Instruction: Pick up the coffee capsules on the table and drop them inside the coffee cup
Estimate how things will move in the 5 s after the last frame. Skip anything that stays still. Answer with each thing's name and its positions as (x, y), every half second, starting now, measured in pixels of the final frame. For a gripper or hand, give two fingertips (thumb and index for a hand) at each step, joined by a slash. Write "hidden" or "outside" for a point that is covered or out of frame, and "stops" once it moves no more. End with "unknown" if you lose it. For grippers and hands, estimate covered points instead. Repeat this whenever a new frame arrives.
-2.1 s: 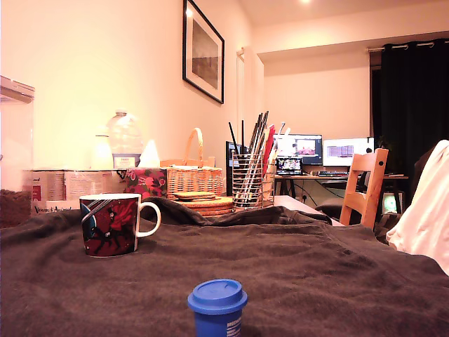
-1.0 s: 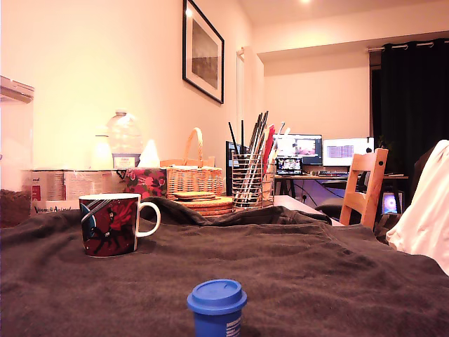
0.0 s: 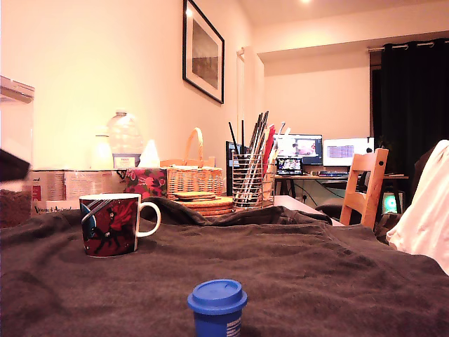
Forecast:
blue coffee capsule: (217, 313) (217, 313) (217, 313) (217, 313) (217, 313) (217, 313) (217, 313) (217, 313) (217, 306) (233, 275) (214, 170)
gripper: (19, 171)/(19, 171) (50, 202)/(52, 199) (74, 219)/(85, 218) (87, 251)/(103, 258) (123, 274)/(143, 287) (163, 305)/(191, 325) (216, 302)/(255, 317) (216, 327)/outside (225, 331)/outside (244, 303)/(263, 309) (224, 185)/(241, 182)

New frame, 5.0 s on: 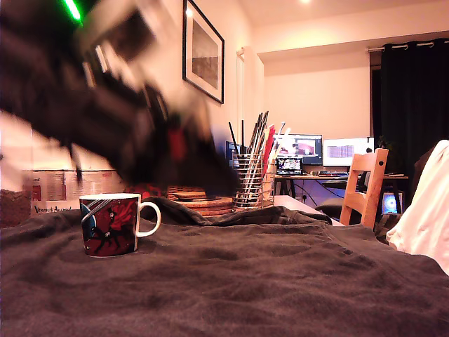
blue coffee capsule: (214, 170) (152, 111) (69, 126) (65, 122) (89, 133) (106, 160) (107, 185) hidden hidden hidden hidden
gripper: (224, 185)/(241, 182) (151, 130)/(166, 125) (75, 140)/(91, 137) (60, 134)/(76, 131) (101, 141)/(114, 137) (110, 183)/(123, 180) (108, 203)/(121, 199) (101, 204)/(128, 197) (107, 195)/(132, 187) (118, 159)/(119, 158) (104, 129)/(105, 129)

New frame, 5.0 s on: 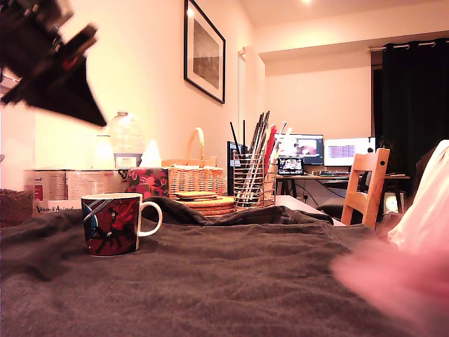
human hand: (351, 258)/(334, 268) (276, 242)/(256, 234) outside outside outside outside outside outside outside outside outside
gripper: (104, 129)/(105, 129) (66, 180)/(67, 179) (50, 169)/(50, 169) (63, 148)/(63, 148) (109, 117)/(109, 116) (132, 155)/(132, 155) (132, 160)/(135, 157) (136, 156)/(161, 144) (159, 170)/(186, 161) (178, 209)/(206, 206) (214, 229)/(245, 229)

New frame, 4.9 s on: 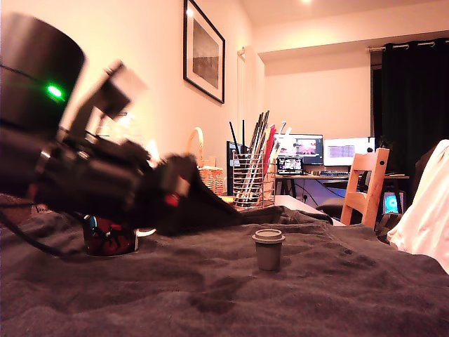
grey coffee capsule: (269, 250) (269, 250) (269, 250) (268, 240) (267, 228) (266, 217) (217, 192) (157, 165) (120, 161) (99, 171) (105, 166)
gripper: (211, 221)/(242, 220) (232, 235)/(264, 236) (258, 246)/(291, 247) (264, 262)/(297, 263) (272, 262)/(287, 263) (271, 246)/(285, 246) (233, 166)/(245, 164) (158, 160)/(169, 159) (102, 170)/(114, 169) (97, 183)/(109, 181) (103, 178)/(115, 175)

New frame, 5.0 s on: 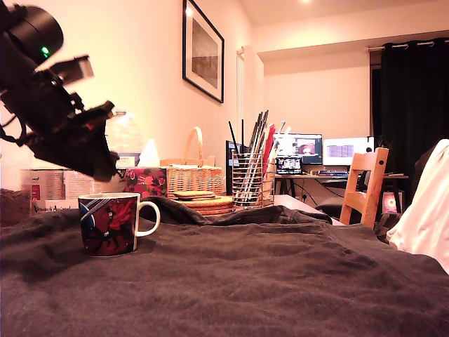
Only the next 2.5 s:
grey coffee capsule: (105, 166) (102, 176) hidden hidden hidden hidden
gripper: (103, 178)/(115, 175) (98, 189)/(112, 185) (89, 194)/(115, 187) (110, 173)/(113, 172) (99, 76)/(99, 76) (70, 73)/(71, 73)

